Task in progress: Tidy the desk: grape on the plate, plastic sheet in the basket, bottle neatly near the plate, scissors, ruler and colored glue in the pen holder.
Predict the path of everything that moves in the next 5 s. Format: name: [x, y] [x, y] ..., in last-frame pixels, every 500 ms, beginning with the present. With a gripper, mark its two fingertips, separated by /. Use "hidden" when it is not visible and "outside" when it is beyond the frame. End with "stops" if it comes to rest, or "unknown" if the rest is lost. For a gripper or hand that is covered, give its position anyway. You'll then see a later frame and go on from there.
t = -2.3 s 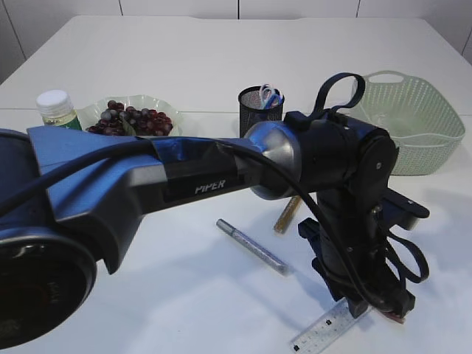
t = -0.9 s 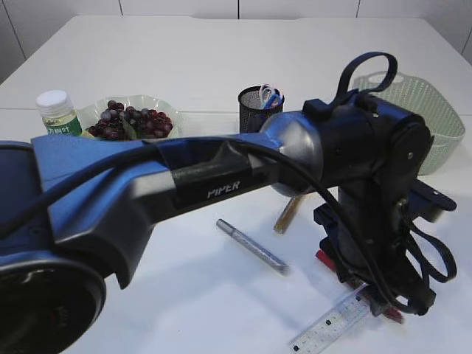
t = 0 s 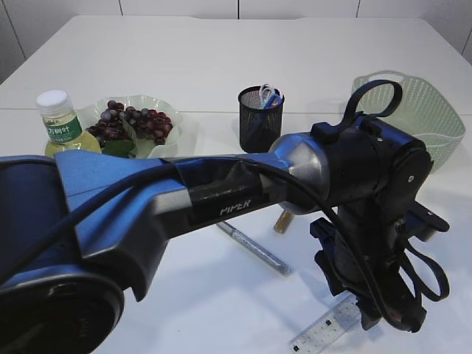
clear plastic ruler: [355, 305] [355, 305] [354, 306] [354, 307] [357, 304] [360, 301] [355, 290] [349, 272] [346, 228] [343, 166] [341, 108]
robot's left gripper: [343, 295]/[371, 324] [341, 302]/[368, 331] [343, 305]/[366, 330] [346, 308]/[362, 325] [354, 302]/[371, 319] [358, 296]/[376, 312] [346, 295]/[365, 312] [353, 263]/[373, 280] [348, 231]/[367, 245] [335, 166]/[353, 175] [344, 104]/[362, 112]

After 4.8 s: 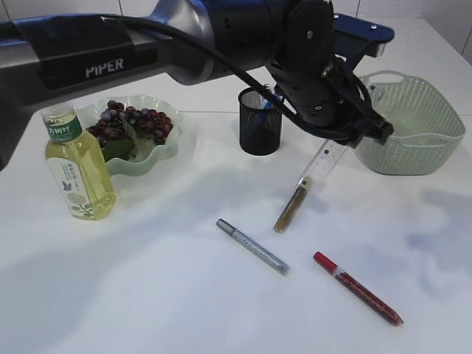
clear plastic ruler: [342, 136] [339, 77] [307, 30] [287, 39] [277, 48] [273, 51] stops
robot's left gripper: [338, 131]/[356, 139] [337, 75]/[353, 82] [309, 21]/[326, 27] [287, 17]/[303, 22] [277, 31]/[292, 36] [273, 39]/[287, 44] stops

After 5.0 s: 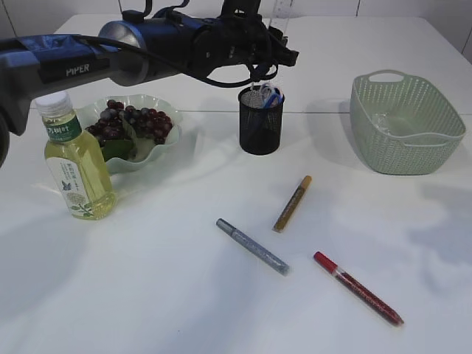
clear plastic ruler: [270, 50] [270, 50] [269, 60] [265, 98] [261, 107] stops
robot's left gripper: [270, 40]/[284, 45] [269, 40]/[284, 45] [269, 40]/[284, 45] [268, 40]/[285, 46] [267, 41]/[286, 47] [255, 26]/[276, 30] outside outside outside outside outside
robot's right gripper: outside outside outside outside outside outside outside outside outside [450, 241]/outside [391, 276]/[412, 270]

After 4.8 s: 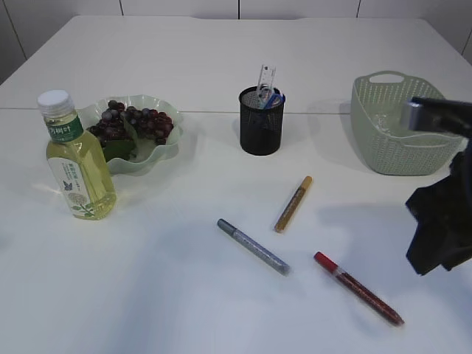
red glitter glue pen: [358, 288] [358, 288] [358, 288] [358, 288] [358, 288] [358, 288] [358, 288] [358, 288] [356, 290] [352, 286] [334, 240]
robot's right gripper: [420, 263]/[443, 259] [366, 252]/[385, 245] [341, 245]/[357, 238] [327, 270]/[340, 257] [338, 278]/[352, 264] [333, 282]/[348, 268] [330, 286]/[346, 272] [330, 288]/[345, 274] [336, 284]/[341, 280] [333, 279]/[337, 277] [324, 230]/[327, 229]

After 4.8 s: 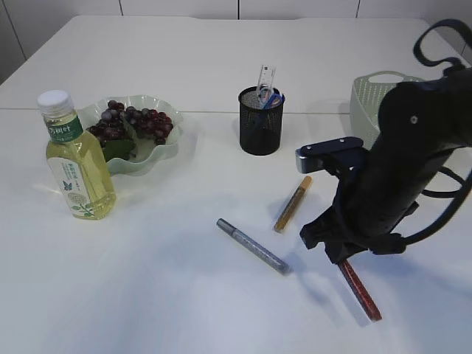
red glitter glue pen: [349, 274] [312, 190] [275, 106] [254, 60] [255, 64] [262, 67] [254, 105] [251, 117] stops
robot's right gripper: [332, 260]/[335, 259] [305, 177]/[308, 176] [258, 54]/[261, 53] [250, 40]/[253, 39] [248, 55]/[250, 54] [257, 53]/[261, 52] [252, 61]/[267, 58] [249, 50]/[271, 47] [269, 48]/[295, 45] [271, 66]/[299, 66] [284, 136]/[314, 139]

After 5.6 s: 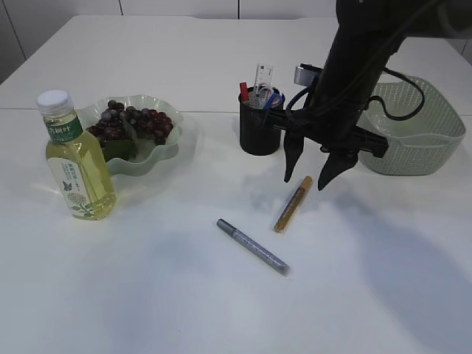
robot's right gripper: [287, 176]/[317, 183] [279, 185]/[306, 196] [271, 182]/[296, 193] [277, 194]/[302, 203] [278, 194]/[304, 203] [279, 194]/[305, 204] [281, 196]/[305, 205] [281, 202]/[305, 211] stops

